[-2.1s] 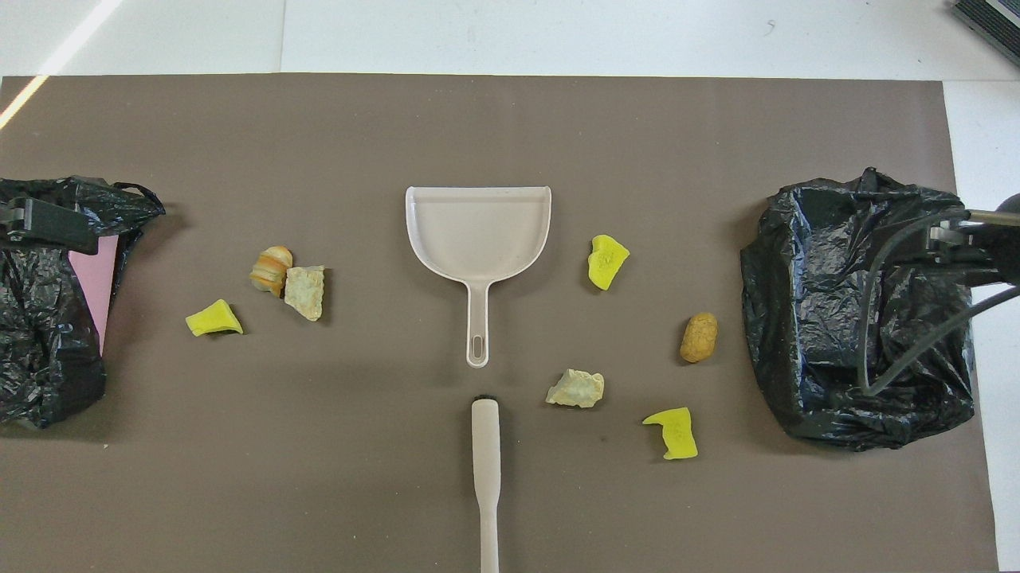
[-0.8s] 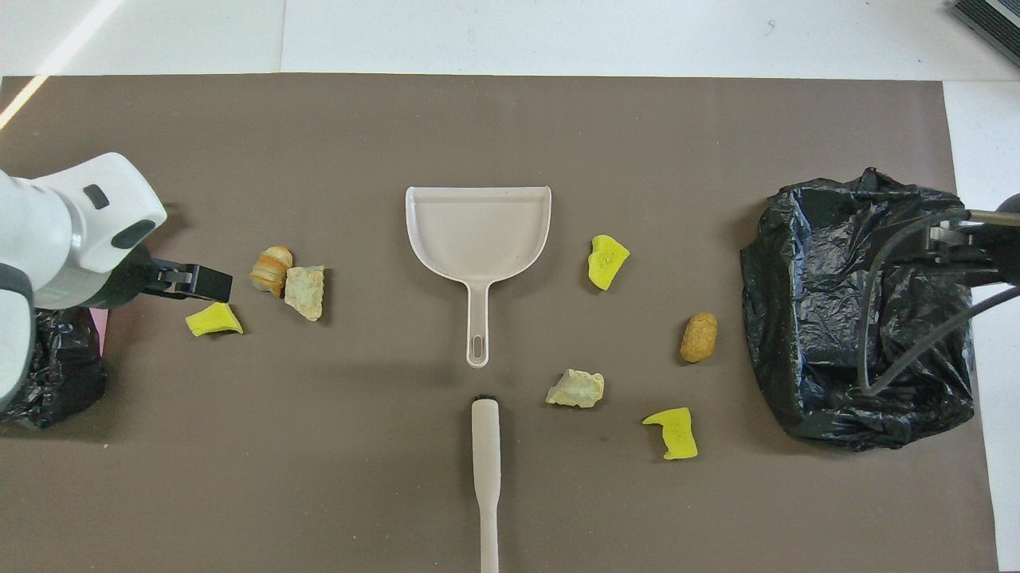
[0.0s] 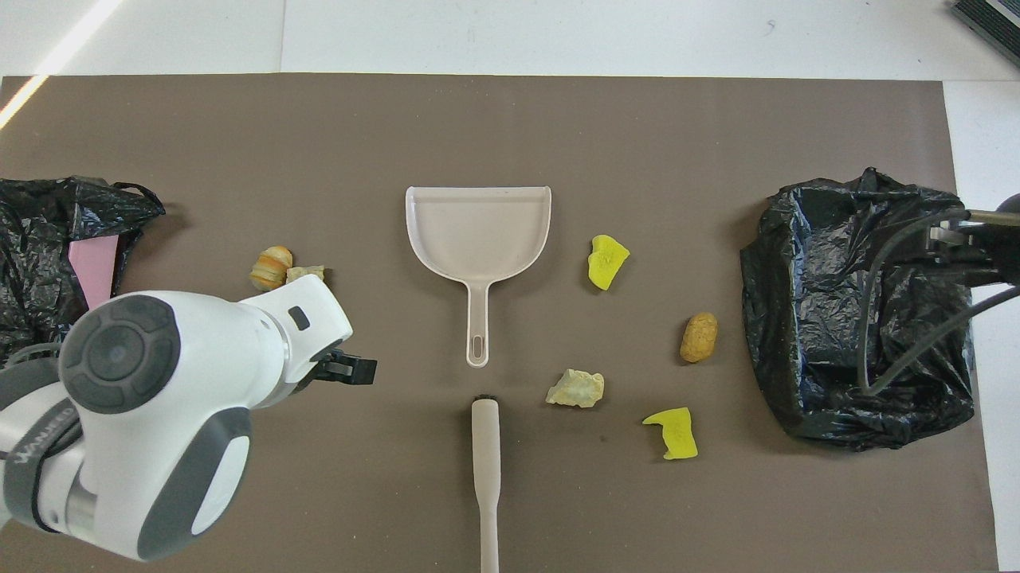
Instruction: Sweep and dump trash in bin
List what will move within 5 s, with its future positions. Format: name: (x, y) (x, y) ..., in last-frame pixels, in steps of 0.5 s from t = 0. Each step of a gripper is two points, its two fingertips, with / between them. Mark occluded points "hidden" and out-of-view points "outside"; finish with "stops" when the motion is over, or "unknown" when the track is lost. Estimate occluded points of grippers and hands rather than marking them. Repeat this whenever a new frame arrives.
beige dustpan: (478, 247) (478, 247) (478, 247) (478, 247) (478, 247) (478, 247) (478, 247) (473, 241) (461, 229) (451, 228) (458, 256)
beige hand brush: (486, 487) (486, 487) (486, 487) (486, 487) (486, 487) (486, 487) (486, 487) (486, 486) (454, 478) (396, 459) (302, 402)
robot's left gripper: (359, 365)/(290, 351) (440, 430)/(370, 422) (502, 496)/(439, 480) (524, 539)/(463, 524) (523, 540)/(463, 526) (522, 542)/(462, 530) (509, 542)/(469, 533) (498, 539)/(482, 536) (474, 545)/(458, 543) (414, 501)/(396, 504) (328, 435)/(310, 441)
robot's right gripper: (966, 273)/(872, 260) (933, 268)/(840, 258) (738, 256)/(658, 250) (559, 287)/(490, 282) (508, 302)/(445, 302) (509, 328)/(449, 331) (496, 337)/(456, 339) (488, 333)/(468, 334) (499, 307)/(478, 314) (530, 294)/(514, 309) (556, 290)/(548, 310)

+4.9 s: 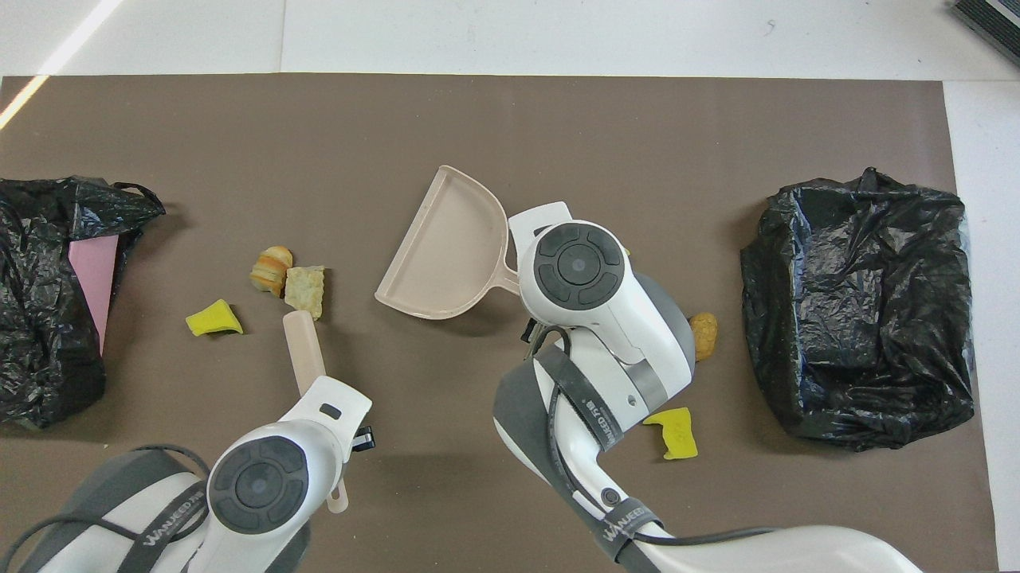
beige dustpan: (457, 251) (461, 281) (459, 286) (459, 292) (457, 304) (457, 306) (458, 308) (459, 309) (461, 307) (516, 291) (646, 270)
beige hand brush: (316, 407) (231, 376) (170, 366) (190, 355) (236, 316) (290, 311) (367, 322) (402, 326) (371, 330) (350, 366) (378, 422)
yellow sponge wedge: (214, 318) (214, 318) (214, 318) (226, 314) (267, 299) (319, 300) (399, 312) (444, 317) (442, 314) (492, 299) (614, 280)
small striped croissant piece: (271, 269) (271, 269) (271, 269) (271, 269) (281, 263) (328, 256) hidden hidden (428, 260) (473, 243) (590, 220)
pale bread chunk with orange crust: (304, 291) (304, 291) (304, 291) (304, 291) (310, 292) (351, 298) (425, 311) (472, 321) (476, 319) (529, 302) (653, 280)
robot's left gripper: (341, 443)/(323, 448) (258, 409)/(240, 416) (185, 401)/(166, 408) (213, 390)/(195, 395) (253, 346)/(236, 349) (291, 344)/(275, 344) (381, 365)/(365, 363) (427, 365)/(411, 364) (374, 367)/(357, 367) (353, 400)/(336, 401) (390, 461)/(372, 462)
robot's right gripper: (553, 289)/(544, 309) (559, 294)/(554, 314) (559, 299)/(554, 319) (558, 301)/(556, 322) (556, 302)/(555, 323) (557, 303)/(556, 324) (560, 307)/(558, 328) (560, 307)/(559, 328) (560, 306)/(559, 327) (598, 278)/(598, 300) (758, 246)/(760, 271)

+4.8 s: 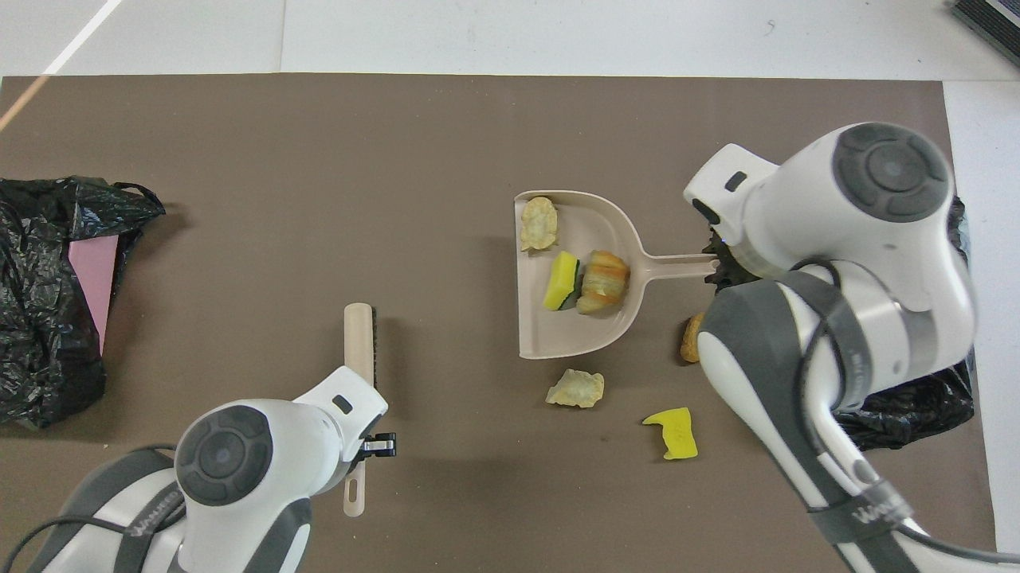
beige dustpan: (593, 272) (766, 265) (881, 275) (907, 308) (916, 327) (922, 334) (930, 326) (939, 309) (937, 288) (947, 268) (928, 245)
beige hand brush: (357, 406) (427, 458) (436, 477) stops
yellow sponge wedge: (563, 282) (729, 275) (839, 284) (866, 315) (876, 336) (866, 351) (840, 360) (838, 365) (830, 366) (835, 369) (835, 376)
small striped croissant piece: (539, 223) (707, 213) (818, 225) (843, 260) (847, 284) (847, 298) (836, 300) (823, 298) (816, 298) (813, 290) (813, 288)
pale bread chunk with orange crust: (602, 282) (769, 275) (880, 286) (909, 317) (917, 335) (905, 346) (873, 348) (863, 345) (852, 343) (847, 340) (841, 344)
robot's left gripper: (368, 441)/(351, 442) (441, 503)/(423, 504) (451, 525)/(434, 526) (456, 521)/(423, 525) (437, 444)/(378, 466) (393, 347)/(337, 375) (313, 288)/(254, 304) (299, 261)/(238, 277) (255, 239)/(191, 253) (157, 220)/(85, 228) (79, 227)/outside
robot's right gripper: (709, 253)/(711, 277) (900, 243)/(902, 268) outside outside outside outside outside outside outside outside outside

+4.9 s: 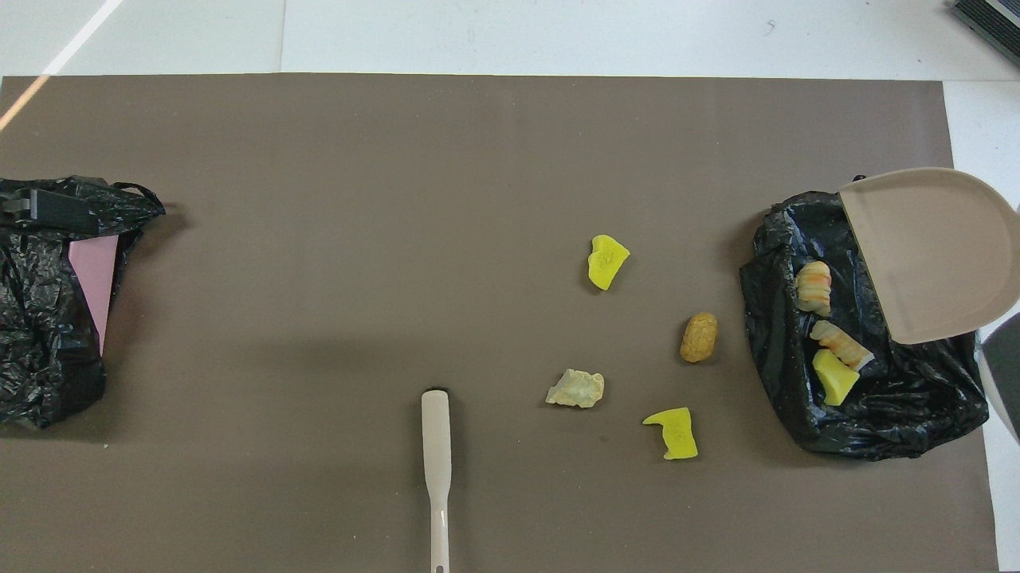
beige dustpan: (947, 251) (830, 211) (703, 164) (594, 160) (507, 198) (448, 229) (427, 245) stops
robot's left gripper: (87, 224)/(1, 230) (67, 255)/outside (71, 274)/outside (75, 282)/outside (80, 282)/outside (105, 287)/(14, 284) (150, 283)/(64, 273) (210, 264)/(134, 252) (308, 248)/(242, 234) (424, 267)/(363, 259) (457, 309)/(399, 305)
robot's right gripper: outside outside/(1018, 223) (819, 206)/(802, 229) (635, 238)/(612, 248) (520, 283)/(497, 286) (452, 317)/(431, 318) (434, 332)/(399, 331) (454, 362)/(390, 362) (473, 435)/(408, 440) (463, 521)/(399, 531) (474, 552)/(414, 562)

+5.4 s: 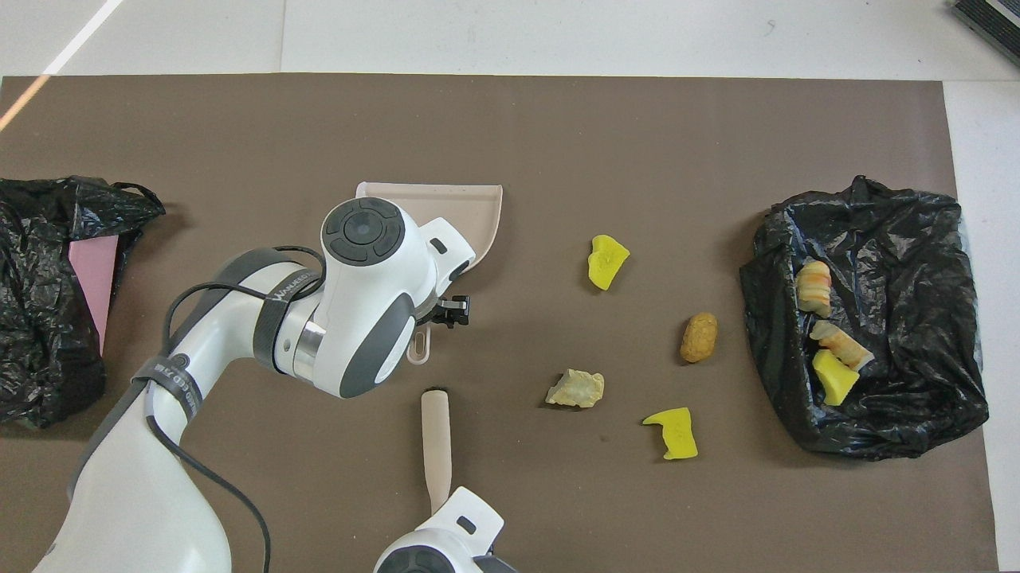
beige dustpan: (427, 244) (423, 234) (383, 198) (333, 187) (322, 231) (343, 303) (389, 352) (428, 363) (434, 359) (439, 351) (430, 336)
beige hand brush: (437, 481) (445, 474) (529, 453) (636, 453) (677, 475) (675, 481) (628, 457) (555, 418) (500, 416) (485, 417) (517, 406)
pale crumpled food scrap: (575, 388) (575, 388) (575, 388) (575, 388) (575, 388) (575, 388) (570, 384) (538, 377) (487, 384) (465, 391) (467, 379)
L-shaped yellow sponge piece: (674, 431) (674, 431) (674, 431) (674, 431) (672, 429) (667, 424) (634, 391) (564, 350) (497, 342) (467, 336) (464, 326)
robot's left gripper: (451, 319)/(401, 316) (430, 313)/(410, 312) (374, 270)/(353, 267) (288, 269)/(270, 258) (223, 277)/(215, 259) (230, 330)/(226, 310) (302, 391)/(298, 370) (340, 403)/(335, 383) (347, 396)/(343, 376) (357, 388)/(352, 368) (350, 377)/(346, 357)
robot's right gripper: (460, 554)/(429, 559) (455, 551)/(437, 553) (536, 525)/(517, 523) (644, 523)/(626, 515) (681, 563)/(663, 553) (670, 562)/(652, 553) (616, 528)/(600, 519) (542, 469)/(527, 461) (489, 492)/(472, 487) (488, 496)/(471, 493) (516, 471)/(499, 468)

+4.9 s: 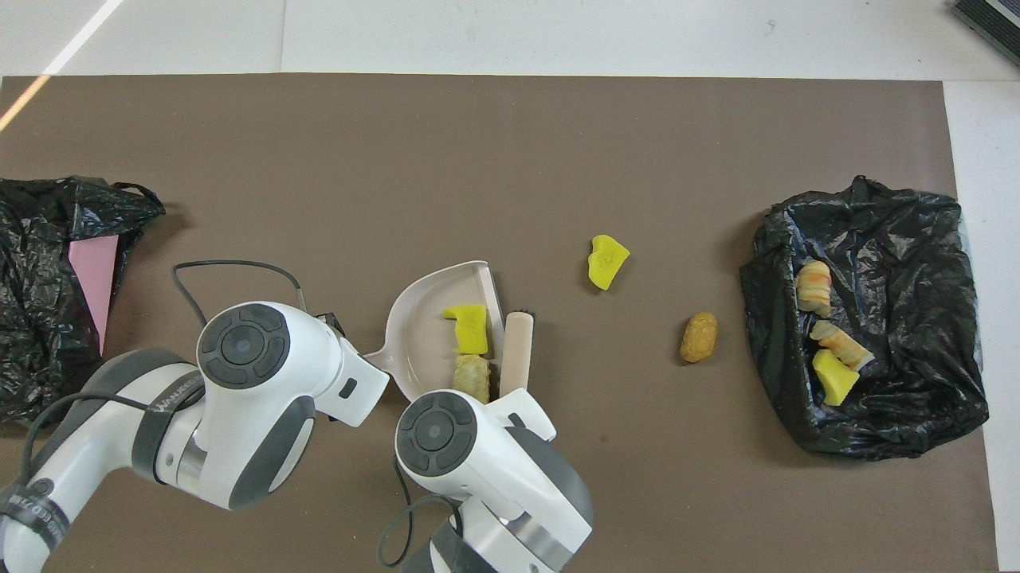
beige dustpan: (433, 337) (413, 331) (414, 314) (422, 301) (451, 324) (459, 336) (461, 339) (460, 338) (452, 330) (444, 324) (441, 322)
beige hand brush: (508, 407) (563, 398) (651, 403) (706, 393) (705, 381) (675, 334) (623, 317) (559, 350) (525, 395) (537, 400) (547, 398)
pale crumpled food scrap: (470, 380) (448, 369) (446, 354) (455, 338) (484, 363) (493, 373) (496, 375) (492, 373) (476, 367) stops
L-shaped yellow sponge piece: (467, 328) (446, 317) (443, 300) (452, 285) (477, 310) (484, 322) (485, 324) (479, 322) (460, 315) (448, 309) (445, 306)
yellow sponge chunk: (607, 261) (607, 261) (607, 261) (607, 261) (607, 261) (603, 260) (569, 266) (515, 277) (495, 274) (486, 266) (483, 264)
brown oval nugget: (698, 336) (698, 336) (698, 336) hidden (684, 323) (649, 286) (595, 275) (532, 303) (494, 324) (481, 320) (478, 317)
robot's left gripper: (350, 378)/(347, 358) (325, 361)/(322, 340) (321, 339)/(319, 319) (331, 325)/(329, 305) (364, 349)/(363, 329) (374, 365)/(371, 345) (373, 366)/(370, 346) (372, 369)/(368, 350) (369, 371)/(363, 352) (360, 364)/(354, 345) (358, 361)/(352, 342)
robot's right gripper: (511, 477)/(494, 474) (560, 465)/(543, 460) (642, 471)/(624, 465) (705, 462)/(686, 456) (712, 447)/(694, 444) (672, 389)/(655, 387) (645, 362)/(628, 361) (577, 413)/(560, 415) (560, 464)/(542, 468) (566, 472)/(547, 476) (573, 465)/(554, 468)

